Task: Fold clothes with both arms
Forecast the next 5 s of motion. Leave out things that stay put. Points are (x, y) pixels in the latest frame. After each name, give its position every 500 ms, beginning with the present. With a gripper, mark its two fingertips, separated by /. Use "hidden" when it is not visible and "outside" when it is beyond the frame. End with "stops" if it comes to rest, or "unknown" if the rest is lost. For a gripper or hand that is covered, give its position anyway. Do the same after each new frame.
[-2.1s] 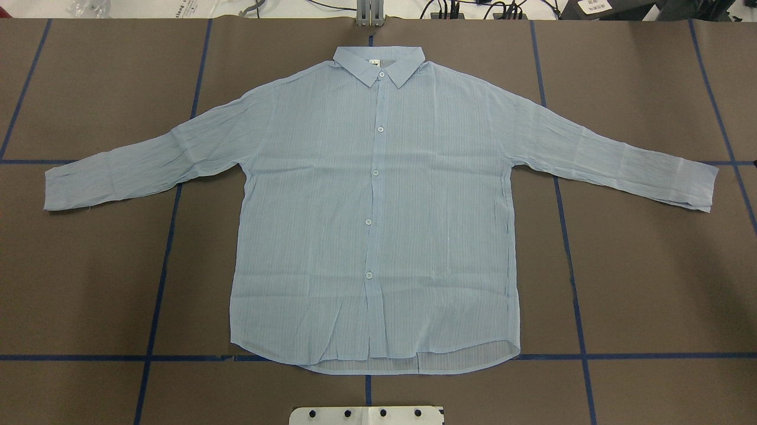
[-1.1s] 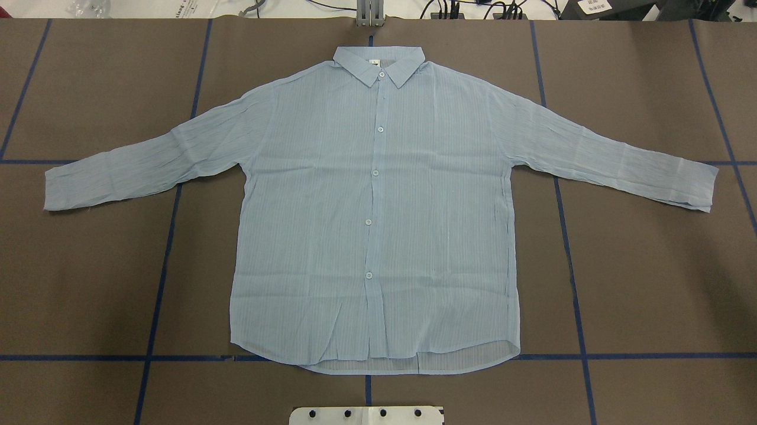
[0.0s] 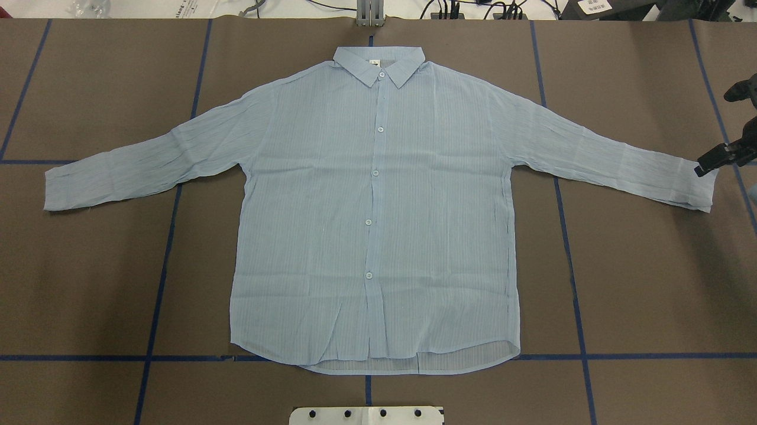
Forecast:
light blue button-up shirt: (377, 205) (377, 205) (378, 205) (378, 205) (376, 206) (371, 207) (366, 208) (360, 208) stops
robot's right gripper: (699, 172)/(737, 162) (694, 174)/(725, 167) (702, 177)/(729, 171) (708, 170)/(711, 169) (686, 146)/(686, 146) (572, 146)/(572, 146) (462, 142)/(462, 142) (367, 122)/(368, 122) (318, 116)/(318, 116) (304, 116)/(305, 116) (269, 114)/(297, 126)

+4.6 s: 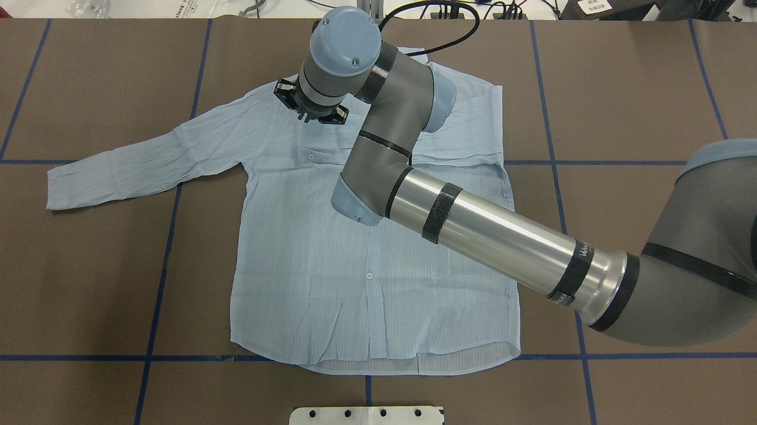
light blue button-up shirt: (356, 210) (356, 210) (356, 210) (356, 210) (356, 210) (356, 210) (356, 210) (357, 210) (361, 211) (365, 211) (373, 214)
robot's left gripper: outside outside outside/(5, 160) (6, 164)/(37, 167) (24, 167)/(52, 171) (39, 169)/(66, 173) (45, 175)/(68, 179) (53, 178)/(64, 179) (73, 165)/(73, 165) (175, 152)/(175, 152) (340, 145)/(341, 145)
robot's right gripper: (302, 116)/(304, 117) (268, 114)/(296, 127) (309, 131)/(345, 150) (379, 148)/(413, 167) (407, 155)/(443, 176) (412, 159)/(449, 180) (411, 158)/(450, 180) (412, 158)/(450, 180) (419, 156)/(457, 179) (474, 154)/(513, 173) (533, 158)/(574, 170)

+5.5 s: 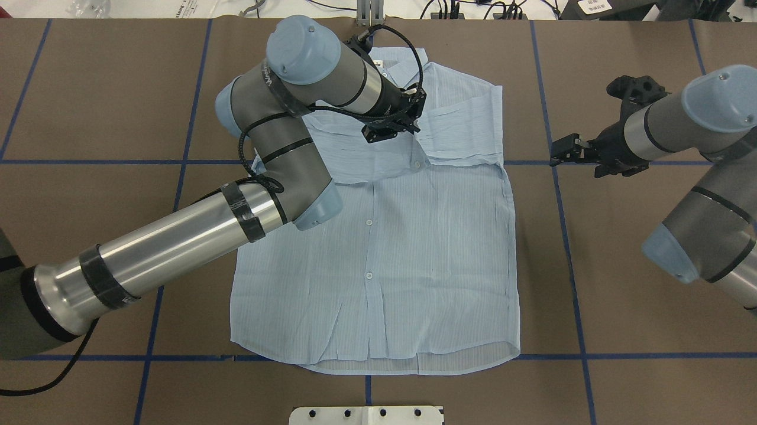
robot's left gripper: (416, 129)/(416, 129) (438, 124)/(438, 124) (441, 126)/(457, 113) (399, 153)/(434, 124) (345, 173)/(377, 145) (342, 168)/(374, 139) (337, 167)/(369, 138) (335, 168)/(366, 140) (334, 168)/(366, 139) (333, 168)/(364, 139) (326, 177)/(358, 148)
robot's right gripper: (552, 162)/(594, 172) (555, 164)/(597, 174) (568, 176)/(610, 186) (544, 226)/(587, 243) (495, 289)/(533, 316) (490, 328)/(526, 358) (498, 341)/(534, 368) (498, 331)/(533, 358) (493, 326)/(524, 348) (498, 327)/(519, 342) (508, 333)/(508, 333)

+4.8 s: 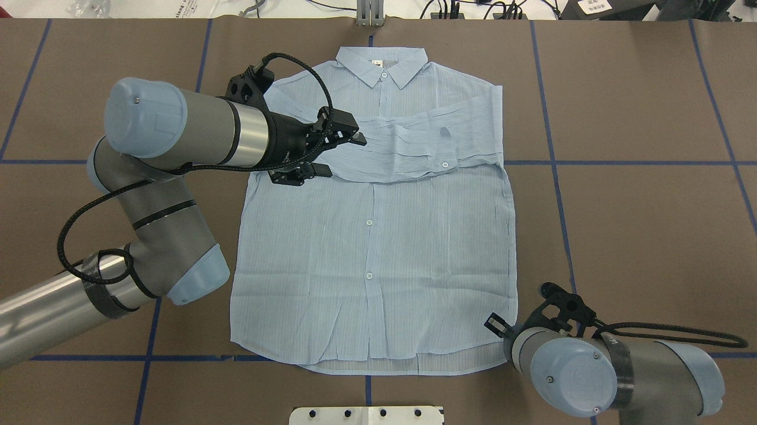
light blue button-up shirt: (377, 218) (377, 218) (377, 218) (377, 218) (377, 218) (377, 223) (376, 236) (375, 248) (374, 237) (374, 201) (374, 179)
robot's left gripper: (331, 170)/(362, 141) (300, 233)/(334, 208) (245, 318)/(280, 301) (227, 338)/(260, 324) (230, 340)/(255, 329) (233, 342)/(237, 341) (236, 362)/(236, 361) (232, 394)/(233, 394) (236, 322)/(236, 322) (219, 228)/(219, 228) (224, 164)/(224, 164)
robot's right gripper: (506, 332)/(511, 335) (511, 335)/(511, 335) (513, 335)/(513, 335) (514, 334)/(514, 334) (514, 333)/(514, 333) (514, 332)/(514, 332) (517, 338)/(517, 338) (525, 363)/(525, 363) (517, 292)/(517, 292) (525, 224)/(525, 224) (526, 173)/(526, 173)

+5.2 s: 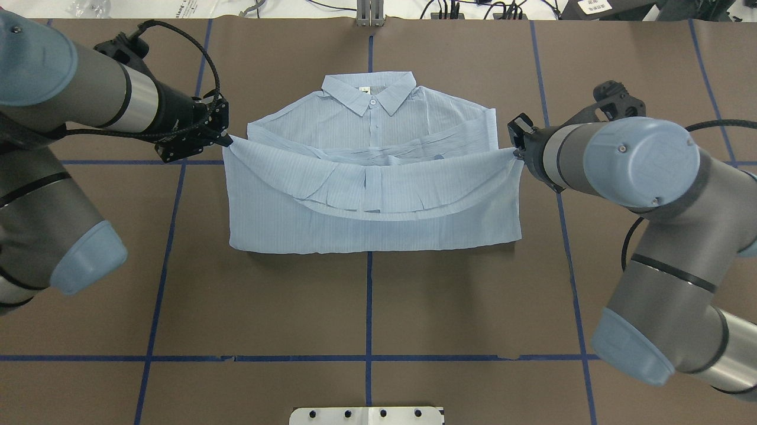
light blue button-up shirt: (374, 175) (375, 167) (375, 162) (375, 161) (375, 161) (375, 161) (375, 161) (375, 161) (375, 161) (400, 210) (426, 260)
robot's left gripper: (229, 140)/(229, 139) (241, 114)/(241, 114) (251, 101)/(251, 100) (251, 100)/(251, 100) (250, 99)/(254, 95) (241, 101)/(247, 95) (237, 103)/(243, 97) (234, 104)/(240, 98) (233, 105)/(238, 99) (236, 106)/(242, 100) (243, 125)/(249, 119)
robot's right gripper: (519, 151)/(519, 151) (510, 125)/(510, 125) (502, 104)/(502, 104) (499, 102)/(499, 102) (483, 91)/(496, 104) (490, 128)/(506, 148) (503, 181)/(522, 204) (503, 197)/(522, 219) (507, 208)/(509, 211) (507, 240)/(507, 240) (518, 374)/(518, 374)

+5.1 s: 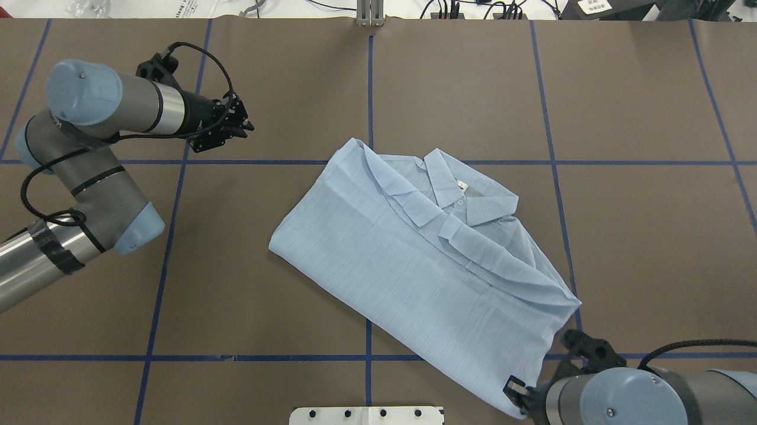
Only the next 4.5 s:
light blue button-up shirt: (432, 270) (444, 299) (444, 299) (443, 298) (441, 296) (439, 293) (399, 257) (358, 221) (351, 215) (351, 215)
robot's left gripper: (246, 133)/(252, 127) (260, 189)/(266, 181) (267, 254)/(278, 242) (285, 281)/(297, 268) (294, 278)/(305, 266) (291, 252)/(291, 252) (280, 159)/(280, 159) (289, 90)/(290, 89) (251, 111)/(261, 103) (201, 131)/(212, 124)
robot's right gripper: (524, 402)/(525, 402) outside (489, 308)/(528, 350) (491, 245)/(530, 285) (491, 241)/(530, 278) (488, 239)/(526, 277) (486, 235)/(524, 273) (472, 225)/(509, 263) (418, 233)/(457, 265) (393, 280)/(443, 281)

